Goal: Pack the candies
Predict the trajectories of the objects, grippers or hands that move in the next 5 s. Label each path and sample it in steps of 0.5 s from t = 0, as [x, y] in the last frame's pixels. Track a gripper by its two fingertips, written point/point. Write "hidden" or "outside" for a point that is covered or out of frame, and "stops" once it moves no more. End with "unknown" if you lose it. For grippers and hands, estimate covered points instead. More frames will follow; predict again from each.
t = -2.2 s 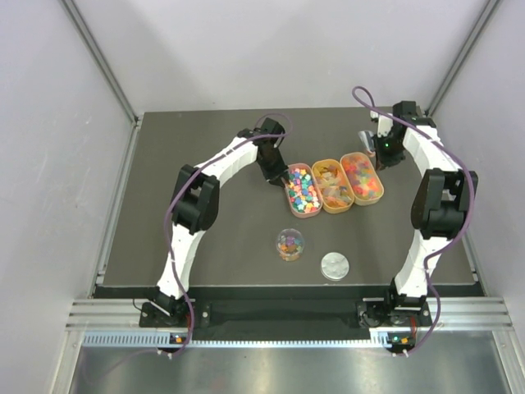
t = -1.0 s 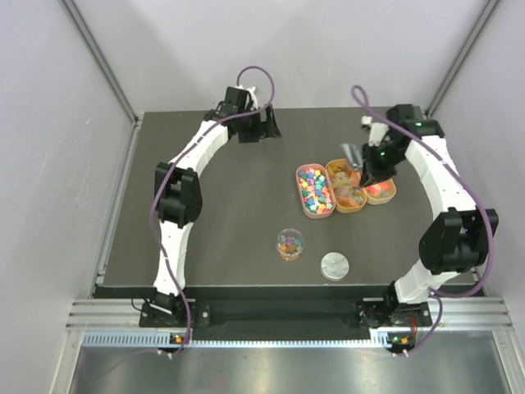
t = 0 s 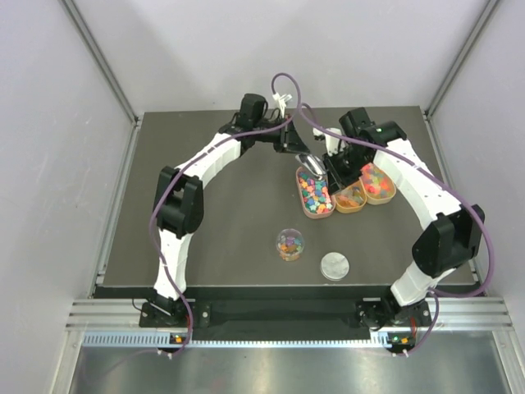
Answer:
pink tray of multicolored star candies: [316, 191] [316, 191] [316, 191] [316, 191] [316, 191] [315, 191] [313, 191] [310, 191] [308, 192] stops
metal scoop: [315, 167] [316, 167] [315, 163] [318, 165] [324, 183] [329, 202] [325, 207] [316, 207] [310, 206] stops
robot's left gripper: [309, 151]/[309, 151] [306, 160]/[306, 160] [306, 160]/[306, 160] [310, 161]/[310, 161] [284, 128]/[302, 132] [277, 151]/[295, 154] [292, 155]/[308, 158] [300, 169]/[315, 171] [301, 169]/[316, 170] [292, 170]/[310, 170] [250, 163]/[250, 163]
robot's right gripper: [330, 193]/[332, 192] [330, 187]/[331, 186] [327, 173]/[329, 172] [326, 163]/[328, 161] [334, 190]/[336, 189] [340, 202]/[342, 202] [336, 206]/[338, 206] [327, 216]/[329, 215] [316, 214]/[319, 214] [317, 217]/[319, 217] [318, 219]/[320, 219]

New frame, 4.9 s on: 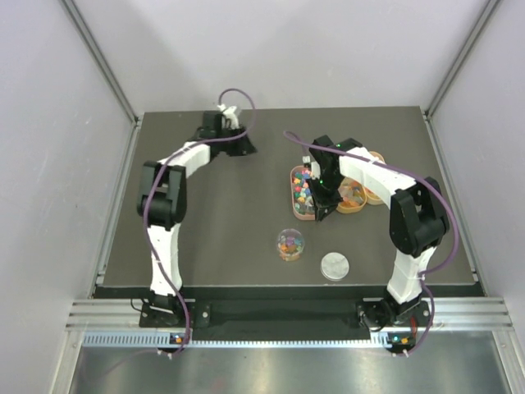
pink tray of multicolored star candies: [305, 193] [305, 193] [309, 191] [315, 188] [318, 186] [318, 184] [316, 182] [315, 179] stops
metal scoop: [309, 206] [309, 206] [311, 206] [317, 203] [318, 198] [317, 196] [317, 193] [317, 188] [317, 182] [318, 177] [322, 171]
robot's left gripper: [253, 151]/[259, 151] [283, 188]/[283, 188] [295, 200]/[295, 200] [305, 200]/[305, 200] [305, 198]/[305, 198] [304, 198]/[304, 198] [304, 198]/[304, 198] [302, 200]/[302, 200] [294, 197]/[294, 197] [288, 199]/[288, 199] [274, 194]/[274, 194]
robot's right gripper: [318, 219]/[320, 219] [319, 219]/[321, 219] [320, 219]/[322, 219] [330, 219]/[332, 219] [324, 207]/[326, 207] [323, 213]/[325, 213] [322, 210]/[325, 209] [322, 204]/[324, 203] [324, 203]/[326, 202] [325, 201]/[327, 201] [330, 183]/[332, 182]

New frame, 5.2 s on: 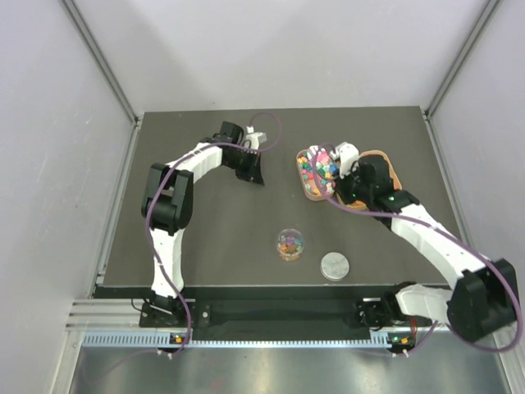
metal scoop: [325, 168] [319, 205] [315, 235] [313, 240] [313, 238] [312, 233] [303, 207] [298, 181] [304, 170] [313, 167] [329, 166]
robot's left gripper: [263, 184]/[263, 184] [249, 175]/[249, 175] [245, 177]/[245, 177] [246, 180]/[246, 180] [246, 179]/[246, 179] [247, 180]/[247, 180] [258, 163]/[259, 163] [286, 172]/[286, 172] [294, 173]/[294, 173] [294, 159]/[294, 159] [290, 154]/[290, 154]
robot's right gripper: [335, 187]/[337, 186] [343, 221]/[344, 218] [342, 238]/[342, 235] [343, 232]/[342, 230] [347, 230]/[346, 227] [348, 223]/[347, 221] [335, 203]/[335, 201] [316, 181]/[316, 179] [314, 173]/[315, 171] [325, 166]/[326, 165] [340, 166]/[343, 166]

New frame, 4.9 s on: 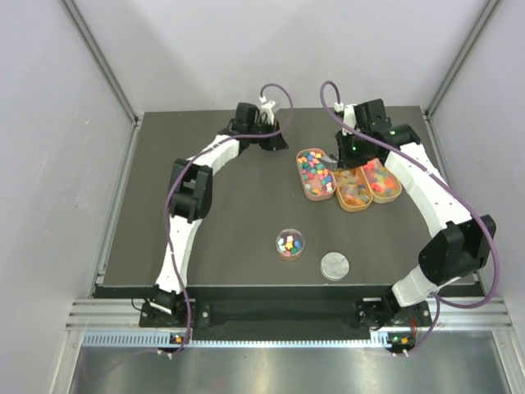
metal scoop: [330, 163] [328, 180] [324, 184] [318, 187] [314, 186] [313, 181] [313, 180] [312, 176] [310, 175] stops
robot's left gripper: [289, 146]/[289, 146] [298, 141]/[298, 141] [312, 150]/[312, 150] [311, 155]/[311, 155] [312, 158]/[312, 158] [312, 160]/[312, 160] [311, 159]/[311, 159] [297, 151]/[300, 152] [285, 137]/[289, 138] [280, 143]/[283, 144] [270, 136]/[274, 138]
robot's right gripper: [340, 165]/[342, 165] [335, 179]/[337, 179] [329, 183]/[331, 182] [323, 206]/[325, 206] [315, 195]/[317, 195] [315, 198]/[317, 198] [314, 202]/[316, 203] [312, 196]/[314, 197] [311, 197]/[313, 197] [311, 198]/[313, 198] [312, 190]/[314, 189]

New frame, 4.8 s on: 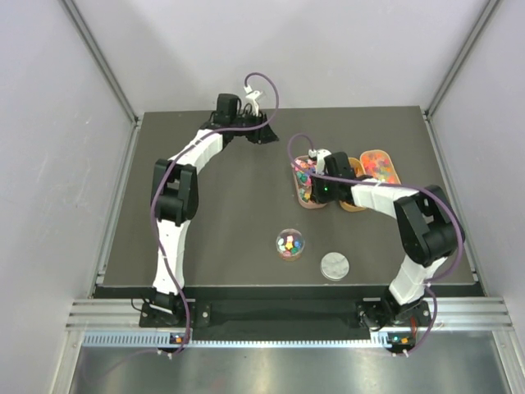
metal scoop: [308, 174] [310, 169] [312, 180] [306, 223] [310, 237] [310, 241] [307, 242] [307, 239] [308, 234] [308, 200] [306, 170]
robot's left gripper: [274, 137]/[278, 139] [259, 136]/[263, 138] [248, 141]/[253, 143] [247, 150]/[251, 152] [244, 155]/[249, 156] [245, 156]/[249, 157] [241, 159]/[245, 160] [240, 157]/[244, 158] [242, 157]/[245, 157] [289, 168]/[289, 168] [297, 170]/[297, 170]
robot's right gripper: [311, 197]/[313, 197] [315, 183]/[317, 182] [331, 197]/[332, 196] [331, 232]/[331, 230] [336, 239]/[336, 236] [343, 240]/[343, 237] [339, 234]/[338, 232] [341, 232]/[340, 230] [345, 228]/[345, 225] [332, 188]/[333, 186] [328, 184]/[329, 182]

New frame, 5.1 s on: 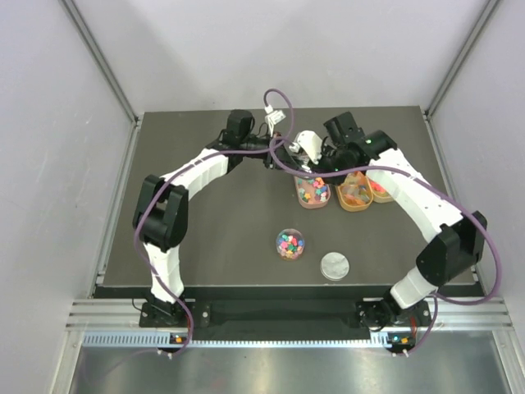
metal scoop: [305, 167] [328, 170] [392, 173] [393, 183] [387, 178] [382, 178] [379, 178] [377, 177] [375, 175] [373, 173] [373, 179]
robot's left gripper: [299, 168]/[299, 168] [300, 157]/[301, 158] [277, 135]/[282, 136] [278, 143]/[283, 144] [274, 148]/[278, 147] [273, 147]/[277, 147] [273, 148]/[277, 148] [272, 152]/[276, 152] [271, 150]/[275, 150] [269, 147]/[273, 148] [268, 146]/[272, 147]
robot's right gripper: [326, 180]/[327, 179] [341, 172]/[343, 171] [400, 178]/[403, 178] [400, 188]/[402, 188] [392, 182]/[394, 182] [388, 188]/[390, 188] [384, 193]/[386, 193] [382, 196]/[383, 196] [380, 196]/[382, 196] [377, 196]/[378, 196] [376, 201]/[378, 201]

